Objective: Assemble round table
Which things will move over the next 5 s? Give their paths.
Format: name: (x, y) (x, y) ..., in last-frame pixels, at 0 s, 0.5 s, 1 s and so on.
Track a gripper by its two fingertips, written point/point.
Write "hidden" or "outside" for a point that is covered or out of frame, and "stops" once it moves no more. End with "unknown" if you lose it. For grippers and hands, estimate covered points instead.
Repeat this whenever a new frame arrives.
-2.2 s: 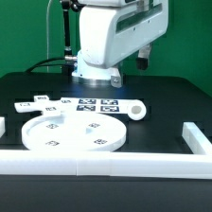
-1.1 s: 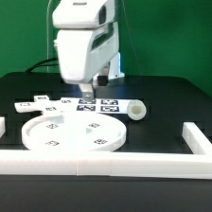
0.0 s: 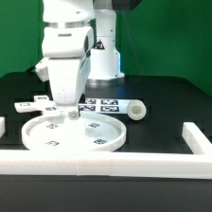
white round tabletop: (74, 132) (74, 132) (74, 131) (82, 131) (101, 135) (120, 138) (136, 139) stops
gripper: (73, 119)/(77, 105) (71, 130)/(76, 115) (71, 131)/(76, 117) (71, 129)/(75, 119) (76, 131)/(80, 121) (116, 137)/(119, 127) (133, 139)/(137, 129) (131, 142)/(137, 126) (113, 112)/(124, 102) (111, 110)/(125, 102) (107, 104)/(131, 99)

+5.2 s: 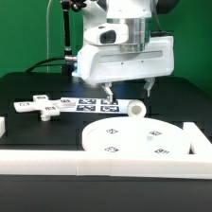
white cylindrical table leg: (134, 108) (134, 108) (134, 108) (134, 108) (134, 108) (134, 108) (135, 108) (140, 103) (146, 87) (148, 79) (145, 78)
gripper: (114, 102)/(141, 98) (114, 104)/(144, 102) (116, 105)/(146, 104) (122, 105)/(152, 102) (124, 109)/(153, 107) (121, 115)/(149, 112) (126, 113)/(144, 111) (132, 105)/(150, 101) (136, 92)/(154, 87) (138, 80)/(157, 75) (135, 82)/(156, 78)

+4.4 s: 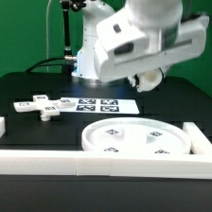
white round tabletop: (136, 140) (136, 140) (136, 140) (136, 140) (136, 140) (136, 140) (134, 139) (131, 139) (129, 140) stops
white cylindrical table leg: (149, 79) (147, 77) (140, 82) (138, 90) (138, 97) (140, 101) (139, 108) (134, 111) (130, 112) stops
gripper: (138, 86)/(157, 80) (136, 80)/(156, 76) (127, 81)/(148, 78) (120, 86)/(141, 85) (126, 92)/(147, 90) (130, 99)/(151, 97) (129, 104)/(150, 102) (123, 106)/(143, 105) (116, 106)/(148, 105) (111, 97)/(145, 96) (112, 97)/(146, 96)

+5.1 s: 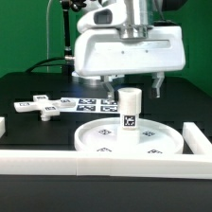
white round tabletop: (129, 140) (129, 140) (129, 140) (128, 140) (135, 140) (137, 140) stops
white cylindrical table leg: (130, 112) (130, 112) (129, 112) (128, 112) (134, 112) (137, 112) stops
gripper: (116, 101)/(150, 99) (118, 106)/(151, 100) (111, 106)/(144, 99) (117, 105)/(138, 101) (124, 103)/(147, 102) (127, 102)/(147, 104) (129, 101)/(146, 104) (135, 101)/(140, 106) (142, 101)/(139, 107) (139, 101)/(145, 108) (131, 102)/(153, 107)

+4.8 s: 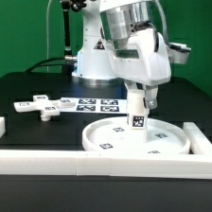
gripper: (136, 102)/(149, 108) (128, 102)/(160, 103) (125, 103)/(162, 101) (127, 105)/(159, 99) (128, 107)/(154, 98) (134, 110)/(144, 100) (142, 113)/(138, 102) (141, 112)/(133, 103) (139, 111)/(133, 104) (133, 111)/(138, 104) (129, 110)/(144, 106)

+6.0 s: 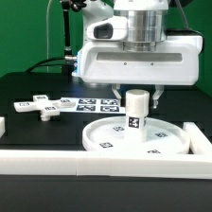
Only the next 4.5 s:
gripper: (125, 107)/(148, 108) (128, 106)/(148, 109) (132, 105)/(147, 110) (137, 105)/(141, 111) (141, 106)/(138, 112) (140, 104)/(148, 113) (132, 106)/(156, 111) (123, 108)/(158, 109) (118, 111)/(155, 108) (133, 112)/(163, 106)

